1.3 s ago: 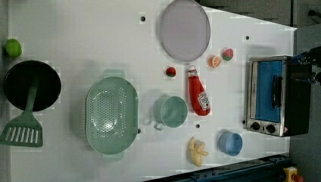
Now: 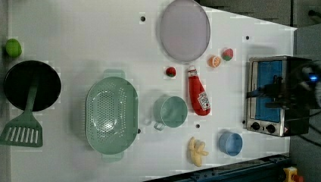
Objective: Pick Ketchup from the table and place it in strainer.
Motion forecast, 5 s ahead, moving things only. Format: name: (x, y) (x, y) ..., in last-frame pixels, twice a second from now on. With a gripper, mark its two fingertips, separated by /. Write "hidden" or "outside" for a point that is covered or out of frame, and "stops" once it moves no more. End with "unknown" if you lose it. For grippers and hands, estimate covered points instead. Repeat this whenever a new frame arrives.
red ketchup bottle: (199, 93) (199, 93) (199, 93) (199, 92) (199, 91) (205, 89) (211, 88) (211, 88) (173, 101) (127, 118) (114, 118)
black robot gripper: (247, 95)/(266, 105) (229, 99)/(246, 103) (214, 100)/(230, 102) (197, 104)/(209, 105) (189, 105)/(197, 106) (195, 105)/(203, 105) (198, 107)/(206, 108) (195, 110)/(204, 112) (156, 125)/(165, 126) (110, 141)/(119, 141) (108, 133)/(121, 133)

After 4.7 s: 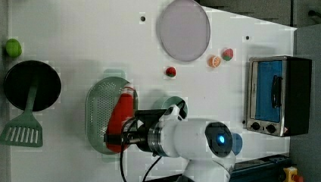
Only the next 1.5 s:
red ketchup bottle: (120, 120) (110, 117) stops
black robot gripper: (104, 138)/(113, 138) (112, 128)/(128, 128) (156, 99)/(171, 106) (247, 81)/(260, 100)

